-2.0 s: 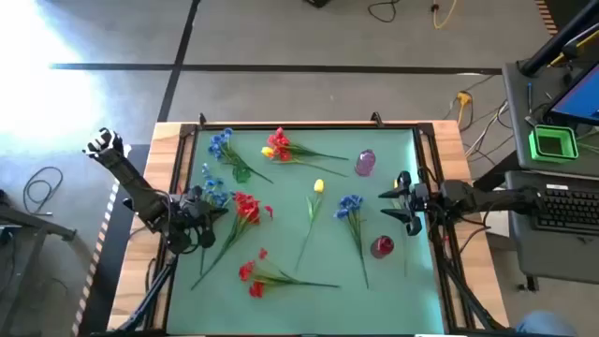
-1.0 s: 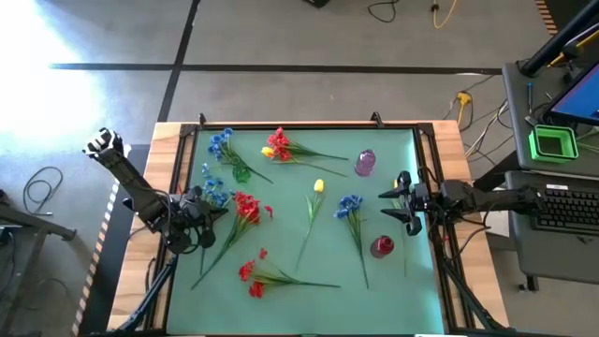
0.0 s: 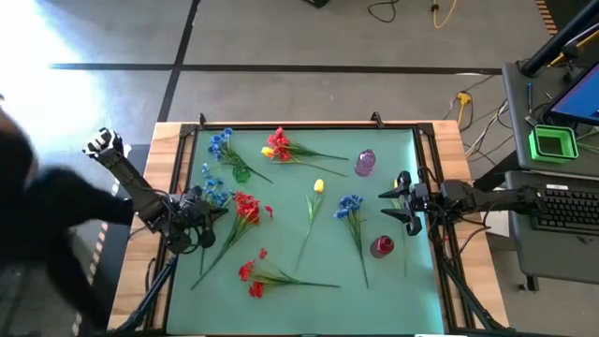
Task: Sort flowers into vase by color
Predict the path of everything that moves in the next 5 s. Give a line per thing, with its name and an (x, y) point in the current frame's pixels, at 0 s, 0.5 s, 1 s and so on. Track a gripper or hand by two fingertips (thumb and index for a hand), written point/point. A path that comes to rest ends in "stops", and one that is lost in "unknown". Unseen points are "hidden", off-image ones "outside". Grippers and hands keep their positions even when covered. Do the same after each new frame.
robot's left gripper: (227, 211)/(227, 211) (227, 211)/(227, 211) (235, 226)/(235, 226) (221, 264)/(221, 264) (237, 264)/(237, 264) (252, 259)/(252, 259) (235, 274)/(235, 274) (247, 262)/(247, 262) (247, 256)/(247, 256) (251, 236)/(251, 236) (251, 236)/(251, 236)
robot's right gripper: (379, 212)/(376, 200) (379, 212)/(376, 200) (379, 212)/(376, 200) (382, 206)/(378, 198) (369, 196)/(370, 189) (355, 194)/(360, 188) (343, 201)/(349, 195) (332, 204)/(340, 200) (343, 211)/(355, 203) (347, 220)/(364, 208) (345, 228)/(361, 215)

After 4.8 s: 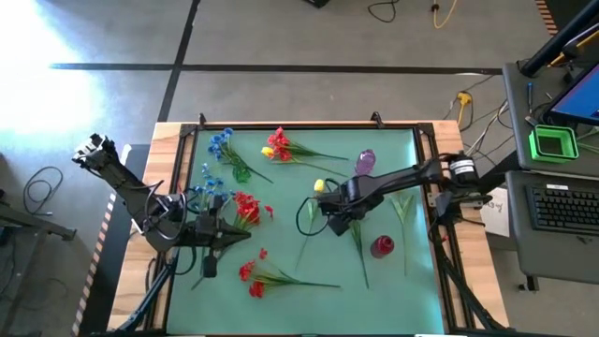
blue flower bunch: (353, 222) (352, 222) (346, 222) (337, 220) (326, 208) (342, 211) (364, 207) (386, 203) (400, 200) (403, 199) (407, 198)
robot's right gripper: (346, 224)/(362, 212) (344, 229)/(359, 216) (341, 226)/(348, 221) (331, 222)/(334, 220) (319, 202)/(320, 201) (332, 207)/(333, 205) (350, 206)/(351, 204) (368, 205)/(368, 203) (391, 199)/(391, 197) (398, 203)/(398, 200) (400, 201)/(400, 199)

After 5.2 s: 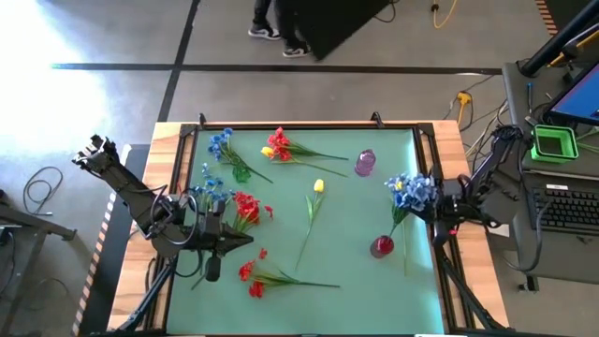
blue flower bunch: (408, 198) (403, 205) (397, 213) (393, 219) stops
robot's left gripper: (253, 240)/(253, 240) (253, 240)/(253, 240) (253, 240)/(253, 240) (254, 240)/(254, 240) (252, 250)/(252, 250) (233, 249)/(233, 249) (236, 244)/(240, 248) (233, 229)/(243, 237) (231, 225)/(240, 232) (236, 227)/(243, 233) (239, 231)/(239, 231)
robot's right gripper: (398, 205)/(398, 202) (389, 217)/(389, 215) (389, 221)/(389, 212) (394, 231)/(394, 216) (403, 245)/(405, 234) (412, 250)/(418, 240) (412, 252)/(418, 241) (410, 252)/(416, 241) (406, 256)/(413, 245) stops

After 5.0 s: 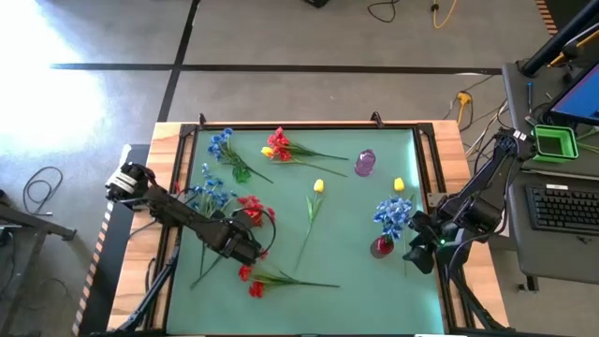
red flower bunch: (242, 226) (259, 216) (286, 182) (314, 148) (341, 113) (348, 106) (355, 98) (359, 98) (361, 102) (359, 112) (357, 117)
robot's left gripper: (239, 231)/(239, 231) (255, 221)/(255, 221) (289, 186)/(289, 186) (320, 140)/(320, 140) (344, 129)/(344, 129) (353, 112)/(353, 112) (359, 106)/(359, 106) (361, 112)/(361, 112) (365, 118)/(365, 119) (365, 122)/(368, 129) (364, 130)/(369, 143)
robot's right gripper: (406, 258)/(412, 247) (407, 257)/(412, 245) (404, 254)/(408, 241) (402, 251)/(405, 237) stops

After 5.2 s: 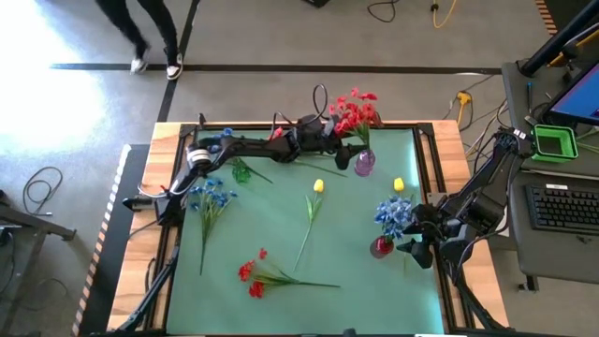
hand on the left: outside outside (46, 27)/(47, 32) (44, 28)/(44, 33) (39, 38)/(38, 44) (28, 64)/(27, 70) (17, 96)/(15, 102) (5, 128)/(3, 134) (19, 185)/(16, 192) (13, 251)/(10, 259) (32, 306)/(28, 317)
hand on the right: outside (77, 5)/(85, 11) outside outside (48, 11)/(53, 19) (43, 27)/(48, 34) (34, 52)/(40, 60) (26, 78)/(31, 85) (17, 151)/(25, 158) (24, 208)/(33, 214) (41, 227)/(46, 234)
robot's left gripper: (363, 135)/(368, 149) (350, 141)/(355, 155) (321, 152)/(326, 168) (289, 186)/(296, 204) (283, 209)/(291, 227) (294, 218)/(304, 236) (297, 220)/(307, 237) (298, 218)/(309, 234) (302, 214)/(311, 227) (305, 213)/(315, 225) (307, 215)/(310, 218)
robot's right gripper: (399, 248)/(403, 234) (398, 248)/(403, 234) (400, 251)/(404, 237) (404, 257)/(409, 245) (410, 268)/(419, 259) (411, 274)/(421, 265) (412, 275)/(422, 265) (408, 273)/(416, 262) stops

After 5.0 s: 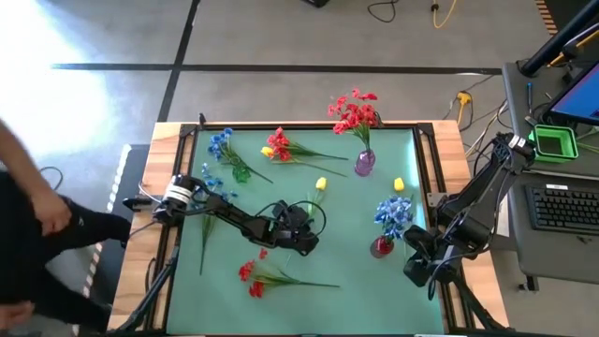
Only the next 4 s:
yellow tulip: (311, 213) (311, 205) (309, 202) (294, 217) (282, 227) (281, 226) (281, 226) (283, 222) (283, 196)
hand on the right: (41, 227)/(46, 234) (47, 255)/(53, 260) (51, 284)/(58, 288) (49, 305)/(56, 312) outside outside outside outside outside
robot's left gripper: (307, 215)/(310, 218) (311, 214)/(311, 214) (300, 205)/(300, 205) (278, 231)/(278, 231) (269, 232)/(270, 232) (281, 227)/(284, 238) (285, 224)/(287, 233) (289, 222)/(289, 222) (306, 196)/(306, 196)

